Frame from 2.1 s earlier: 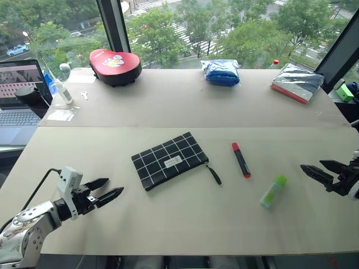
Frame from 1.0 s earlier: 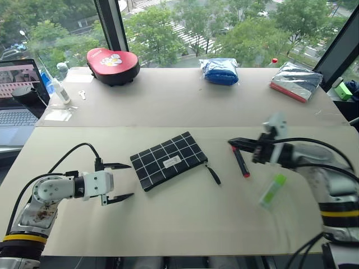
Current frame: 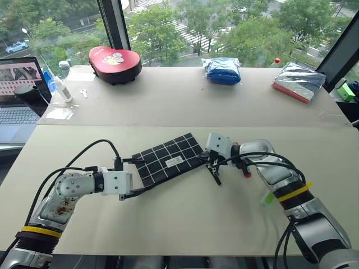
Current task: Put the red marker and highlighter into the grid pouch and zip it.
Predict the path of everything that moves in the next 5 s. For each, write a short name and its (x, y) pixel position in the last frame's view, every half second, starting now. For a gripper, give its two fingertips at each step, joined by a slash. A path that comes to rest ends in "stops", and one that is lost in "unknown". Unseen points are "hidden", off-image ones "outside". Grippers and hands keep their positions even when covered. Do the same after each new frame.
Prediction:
black grid pouch: (170, 161) (171, 159) (172, 155) (171, 154) (172, 149) (175, 145) (176, 144) (177, 143) (179, 142) (181, 142) (190, 142)
left gripper: (145, 161)/(150, 188) (153, 163)/(157, 180) (160, 168)/(162, 171) (165, 169)/(168, 171) (164, 163)/(167, 165) (167, 157)/(169, 158) (168, 155)/(170, 157) (169, 154)/(172, 155) (170, 152)/(173, 153) (173, 151)/(175, 153) (184, 155)/(186, 157)
right gripper: (199, 155)/(197, 157) (199, 156)/(198, 157) (200, 156)/(199, 158) (201, 137)/(194, 147) (215, 149)/(207, 160) (211, 146)/(204, 153) (203, 145)/(200, 147) (189, 151)/(187, 153) (178, 154)/(174, 161) (208, 149)/(201, 164) (266, 166)/(250, 174)

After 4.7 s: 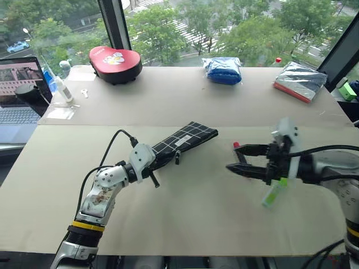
black grid pouch: (182, 142) (195, 143) (204, 143) (199, 141) (193, 140) (192, 140) (191, 140) (191, 141) (191, 142) (191, 144) (192, 146)
green highlighter: (273, 192) (273, 192) (273, 192) (275, 186) (276, 181) (250, 143) (233, 143) (230, 144) (229, 142) (225, 143) (217, 145)
left gripper: (174, 152)/(177, 154) (190, 156)/(192, 159) (197, 156)/(199, 158) (188, 151)/(190, 153) (180, 146)/(182, 148) (178, 146)/(179, 148) (177, 148)/(178, 150) (177, 149)/(178, 151) (179, 151)/(181, 153) (181, 158)/(183, 160) (181, 158)/(183, 161)
right gripper: (233, 149)/(225, 166) (288, 177)/(267, 179) (285, 196)/(266, 188) (282, 189)/(268, 184) (278, 182)/(271, 181) (253, 142)/(246, 148) (236, 139)/(232, 149) (234, 139)/(230, 149) (232, 138)/(229, 148) (228, 138)/(224, 147) (218, 141)/(215, 150)

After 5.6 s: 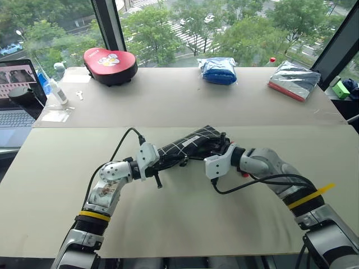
red-capped black marker: (241, 160) (241, 160) (241, 160) (241, 160) (245, 161) (246, 140) (233, 147) (222, 146) (208, 147) hidden hidden
right gripper: (204, 145)/(201, 153) (221, 134)/(216, 150) (244, 134)/(233, 147) (251, 149)/(236, 158) (249, 158)/(242, 163) (248, 138)/(244, 144) (236, 143)/(233, 150) (224, 142)/(222, 148) (209, 143)/(207, 149) (202, 142)/(200, 151) (227, 136)/(220, 149)

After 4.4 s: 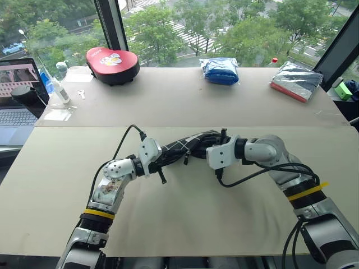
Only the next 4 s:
black grid pouch: (195, 145) (196, 143) (197, 143) (197, 143) (196, 142) (198, 142) (199, 143) (201, 148) (202, 161)
left gripper: (182, 151)/(184, 153) (182, 151)/(184, 153) (183, 151)/(185, 153) (183, 150)/(184, 152) (182, 149)/(184, 151) (183, 150)/(185, 153) (184, 152)/(186, 154) (186, 154)/(188, 159) (186, 159)/(190, 175)
right gripper: (195, 145)/(194, 153) (231, 129)/(225, 143) (209, 163)/(201, 173) (197, 157)/(192, 164) (187, 153)/(186, 155) (209, 153)/(204, 158) (231, 153)/(223, 162) (254, 161)/(245, 172) (273, 157)/(264, 169)

